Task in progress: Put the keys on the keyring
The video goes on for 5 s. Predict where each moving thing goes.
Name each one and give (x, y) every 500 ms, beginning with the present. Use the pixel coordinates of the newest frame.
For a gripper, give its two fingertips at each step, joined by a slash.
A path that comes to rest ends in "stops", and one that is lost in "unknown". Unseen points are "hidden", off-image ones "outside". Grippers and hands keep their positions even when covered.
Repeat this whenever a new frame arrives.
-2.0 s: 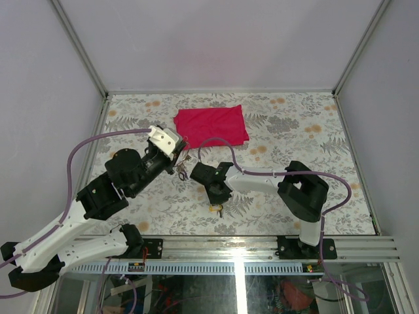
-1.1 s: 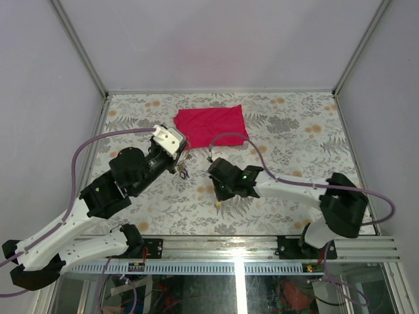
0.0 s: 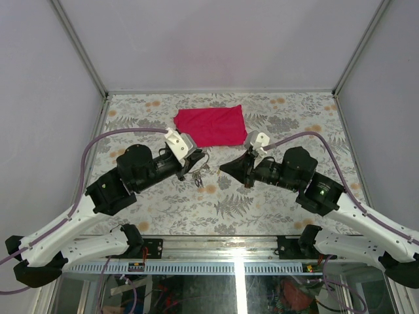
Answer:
metal keyring with tagged keys: (199, 167) (201, 169) (203, 171) (204, 173) stops
robot's left gripper: (204, 152)/(205, 153) (210, 159)/(211, 160) (212, 161)/(213, 161) (213, 161)/(213, 162) stops
robot's right gripper: (221, 166)/(221, 166) (217, 163)/(217, 163) (214, 163)/(214, 163) (213, 163)/(213, 163) (214, 162)/(214, 162) (216, 157)/(216, 157) (220, 150)/(220, 150) (224, 152)/(225, 151) (219, 169)/(223, 158) (215, 167)/(218, 161) (216, 163)/(216, 163)

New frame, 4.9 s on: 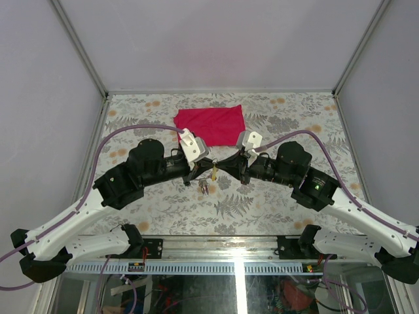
metal keyring with tagged keys: (205, 175) (205, 175) (206, 175) (209, 178) (209, 179) (213, 180) (216, 180) (214, 179) (215, 177) (218, 172) (223, 168)
key with yellow tag: (214, 172) (217, 169) (220, 166) (222, 167) (220, 172) (222, 169) (223, 166) (222, 166) (220, 163) (220, 164) (223, 180)
robot's left gripper: (214, 164)/(215, 164) (214, 163)/(214, 163) (215, 163)/(215, 164) (219, 169)/(219, 169) (219, 172)/(219, 173) (218, 167)/(219, 168) (223, 168)/(223, 169) (222, 167)/(222, 168) (220, 165)/(220, 165) (214, 152)/(219, 156) (199, 147)/(209, 152)
robot's right gripper: (216, 164)/(216, 164) (218, 161)/(218, 161) (221, 159)/(221, 159) (223, 160)/(224, 158) (226, 159)/(231, 151) (228, 182)/(236, 169) (220, 181)/(227, 168) (220, 175)/(222, 172) (222, 173)/(222, 173) (224, 170)/(224, 170) (232, 163)/(232, 163)

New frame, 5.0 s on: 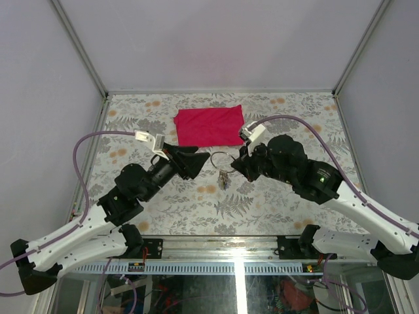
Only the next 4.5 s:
metal keyring with tagged keys: (223, 167) (232, 174) (230, 191) (226, 205) (226, 201) stops
key with yellow tag: (223, 180) (229, 183) (225, 200) (218, 216) (217, 214) stops
robot's left gripper: (199, 147)/(209, 152) (197, 143)/(218, 156) (181, 139)/(203, 142) (177, 144)/(198, 145) (170, 151)/(192, 148) (161, 146)/(184, 144) (139, 139)/(164, 136) (134, 155)/(158, 150) stops
robot's right gripper: (233, 163)/(233, 163) (247, 171)/(247, 171) (234, 202)/(234, 202) (231, 203)/(231, 203) (231, 188)/(234, 187) (231, 168)/(246, 162) (271, 143)/(297, 138) (281, 160)/(306, 155) stops

